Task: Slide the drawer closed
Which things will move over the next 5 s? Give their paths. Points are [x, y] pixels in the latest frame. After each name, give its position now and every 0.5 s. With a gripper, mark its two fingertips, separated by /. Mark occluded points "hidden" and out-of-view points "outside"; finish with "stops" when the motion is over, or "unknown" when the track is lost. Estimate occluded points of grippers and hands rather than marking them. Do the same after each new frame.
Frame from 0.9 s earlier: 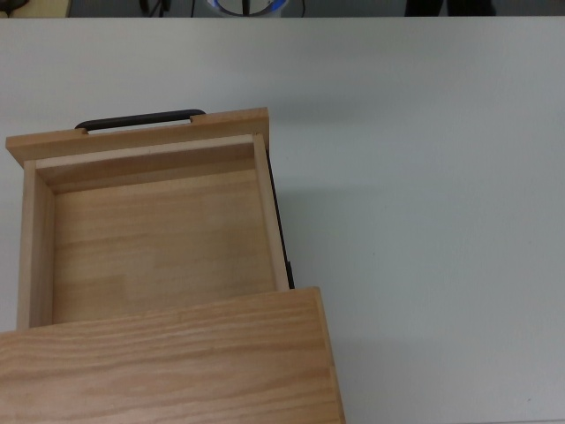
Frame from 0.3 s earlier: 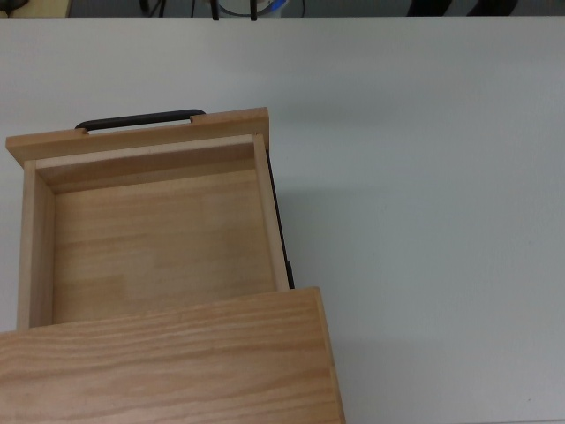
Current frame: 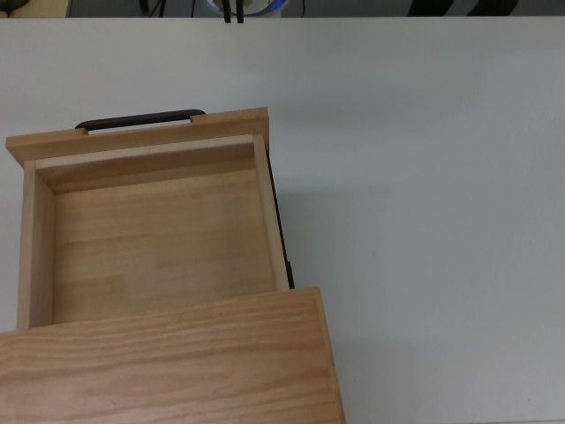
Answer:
wooden drawer with black handle: [152, 232] [152, 232] [152, 232] [156, 308] [161, 379] [164, 419] stops
gripper: [229, 18]/[240, 18] [227, 62]/[228, 62] [226, 122]/[227, 122] [228, 173]/[228, 173] [233, 271]/[234, 271] [237, 301]/[238, 301] [238, 287]/[239, 287] [261, 128]/[262, 128] [249, 14]/[252, 14] [210, 15]/[237, 17] [188, 11]/[255, 17]

